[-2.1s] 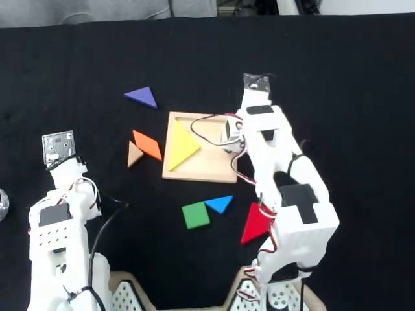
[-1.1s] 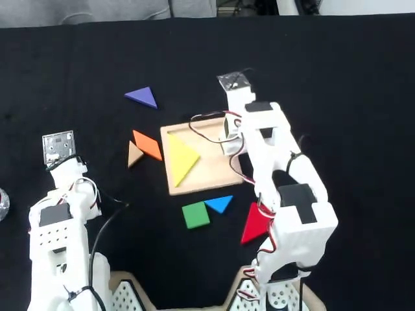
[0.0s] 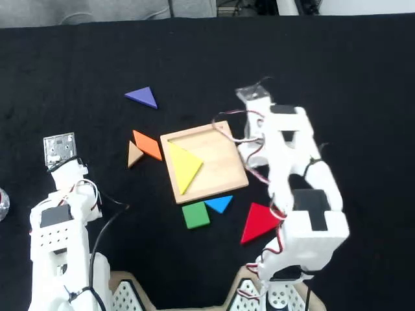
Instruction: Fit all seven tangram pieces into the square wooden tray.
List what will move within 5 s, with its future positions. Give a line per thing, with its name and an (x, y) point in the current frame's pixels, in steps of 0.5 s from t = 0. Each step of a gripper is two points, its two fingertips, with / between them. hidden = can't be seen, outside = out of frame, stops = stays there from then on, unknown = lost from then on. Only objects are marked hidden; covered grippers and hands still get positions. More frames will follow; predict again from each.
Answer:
square wooden tray: (204, 162) (200, 161) (196, 161) stops
large yellow triangle: (184, 166) (180, 164) (176, 162) stops
large red triangle: (259, 221) (259, 221) (259, 221) (259, 221) (259, 221) (259, 221) (259, 221) (259, 219) (253, 201) (224, 167) (203, 163)
right gripper: (252, 148)/(266, 143) (255, 170)/(263, 159) (259, 193)/(260, 176) (261, 209)/(258, 189) (261, 216)/(257, 195) (262, 224)/(255, 201) (262, 228)/(255, 206) (260, 224)/(255, 205) (252, 206)/(250, 188) (221, 174)/(225, 157) (199, 171)/(204, 154)

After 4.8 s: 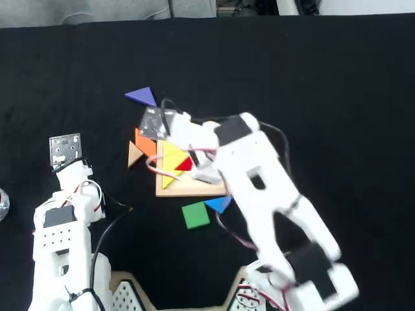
large red triangle: (204, 160) (201, 167) (196, 171) (194, 174) (193, 177) stops
right gripper: (200, 168)/(205, 151) (197, 175)/(202, 157) (193, 180)/(197, 162) (191, 182)/(195, 165) (191, 187)/(196, 167) (193, 182)/(198, 163) (187, 167)/(197, 152) (187, 160)/(199, 148) (193, 158)/(204, 148) (197, 158)/(206, 150) (198, 157)/(207, 149)

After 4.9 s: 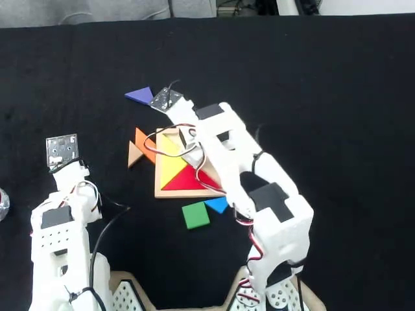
right gripper: (195, 159)/(204, 151) (211, 150)/(221, 143) (225, 146)/(236, 140) (232, 160)/(243, 156) (231, 164)/(243, 160) (231, 178)/(240, 171) (226, 216)/(229, 202) (223, 220)/(222, 203) (223, 219)/(221, 202) stops

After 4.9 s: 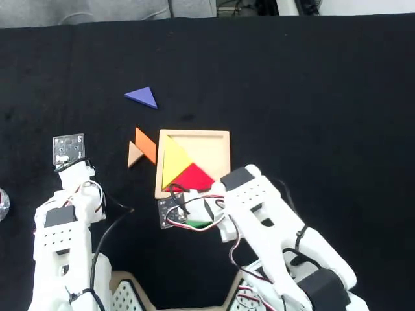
right gripper: (222, 218)/(220, 200) (221, 218)/(219, 200) (220, 218)/(219, 200) (219, 217)/(218, 200) (219, 214)/(217, 200) (217, 212)/(216, 200) (214, 210)/(213, 198) (211, 209)/(211, 196) (210, 208)/(211, 195) (207, 206)/(208, 195) (207, 206)/(208, 195)

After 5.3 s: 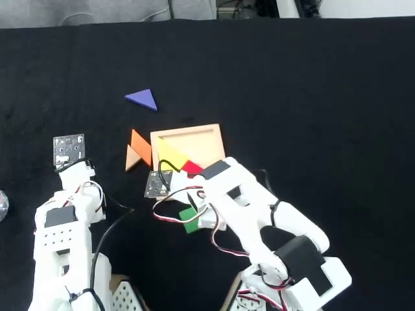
right gripper: (207, 206)/(208, 196) (206, 194)/(207, 184) (201, 167)/(202, 156) (187, 150)/(187, 140) (177, 142)/(176, 132) (174, 146)/(172, 134) (180, 142)/(180, 130) (191, 134)/(194, 123) (185, 141)/(188, 131) (184, 147)/(187, 138) (190, 150)/(194, 142)

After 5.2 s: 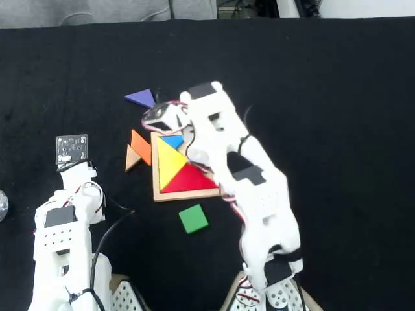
green square: (193, 219) (193, 219) (193, 219) hidden hidden hidden hidden hidden (200, 178) hidden (191, 148)
left gripper: (82, 192)/(89, 190) (84, 192)/(92, 191) (77, 192)/(84, 190) (65, 196)/(73, 194) (54, 201)/(61, 197) (47, 203)/(54, 200) stops
right gripper: (193, 152)/(196, 143) (200, 157)/(206, 146) (198, 193)/(201, 178) (197, 208)/(197, 189) (195, 222)/(194, 200) (193, 230)/(191, 205) (190, 225)/(189, 202) (187, 221)/(188, 199) (193, 175)/(203, 156) (185, 155)/(202, 140) (184, 155)/(200, 141)

